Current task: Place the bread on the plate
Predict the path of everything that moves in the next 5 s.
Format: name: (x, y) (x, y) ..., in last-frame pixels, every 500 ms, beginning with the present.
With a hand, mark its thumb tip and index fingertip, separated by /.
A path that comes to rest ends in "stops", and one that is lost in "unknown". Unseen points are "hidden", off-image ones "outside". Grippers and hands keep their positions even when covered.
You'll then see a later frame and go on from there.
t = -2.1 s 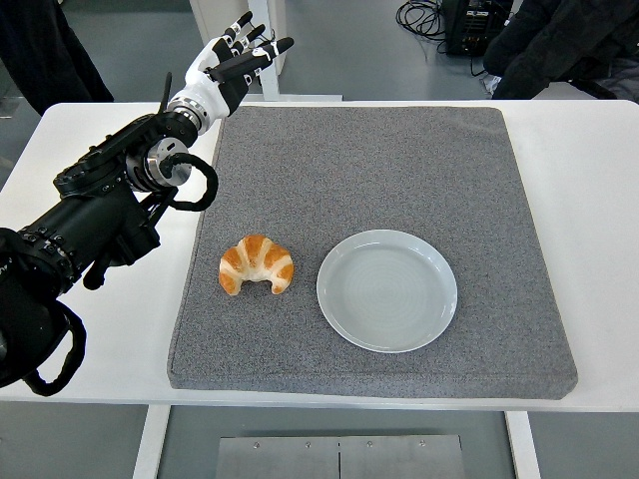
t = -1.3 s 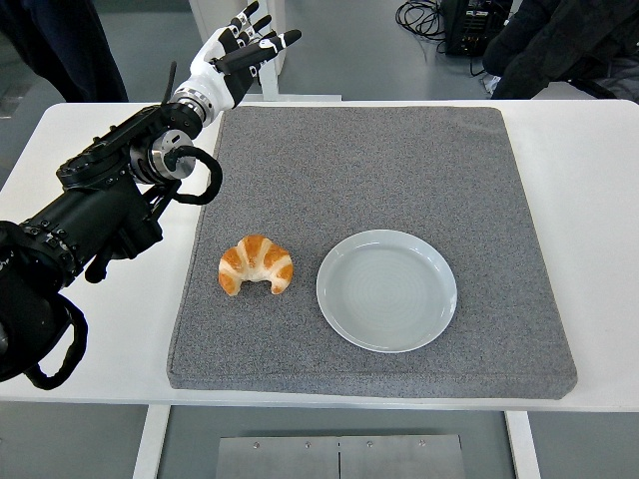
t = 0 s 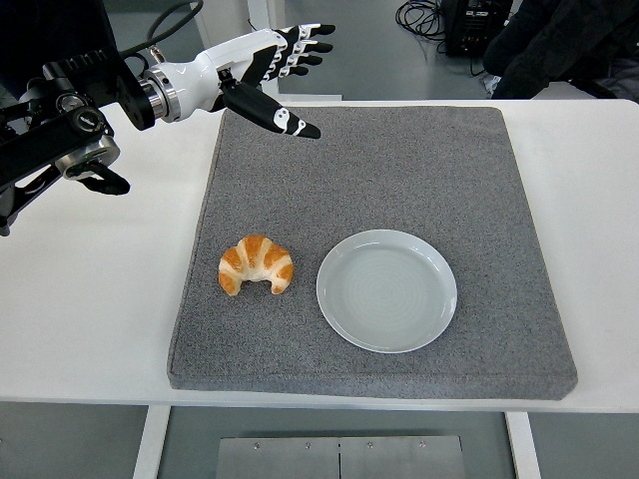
croissant: (257, 263) (257, 263) (257, 263) (257, 263) (257, 263) (257, 263) (257, 263) (258, 262) (259, 258) (263, 233) (275, 160)
white and black robot hand: (318, 135)/(333, 28) (289, 204)/(338, 107) (260, 237)/(324, 153) (241, 262)/(311, 190) (248, 285)/(317, 218) (248, 287)/(317, 222) (251, 288)/(318, 222) (256, 285)/(317, 228) (265, 276)/(309, 240) (273, 247)/(304, 227) (286, 177)/(319, 154)

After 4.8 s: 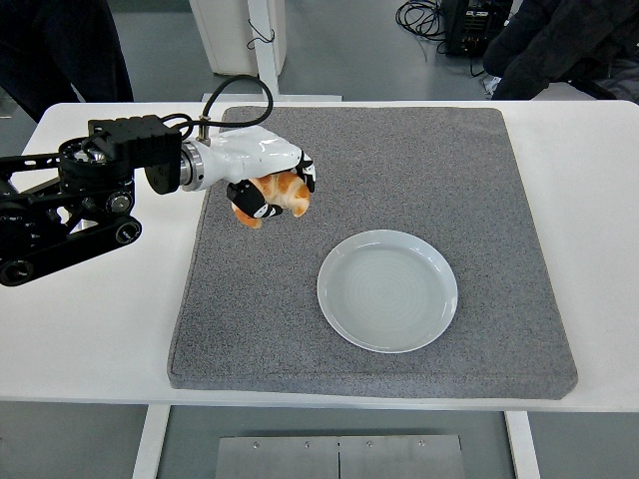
croissant: (271, 196) (282, 102) (322, 101) (401, 132) (461, 178) (460, 214) (421, 257) (403, 274) (390, 284) (384, 285) (380, 285)
white and black robot hand: (281, 211)/(313, 190) (295, 122)/(329, 96) (336, 123)/(372, 98) (412, 153)/(451, 133) (470, 200)/(514, 185) (468, 236)/(511, 225) (428, 274)/(466, 267) (409, 291)/(446, 284) (395, 300)/(431, 294) (377, 303)/(441, 281) (380, 269)/(476, 216)

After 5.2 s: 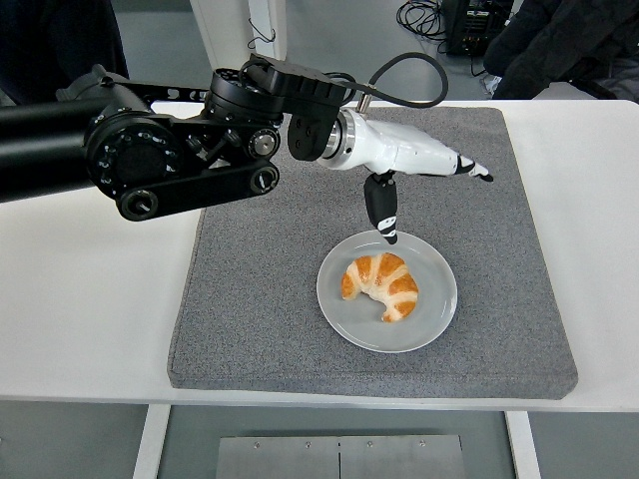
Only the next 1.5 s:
white and black robot hand: (392, 242)/(491, 180) (413, 100)/(437, 4) (344, 27)/(334, 0) (330, 25)/(303, 0)

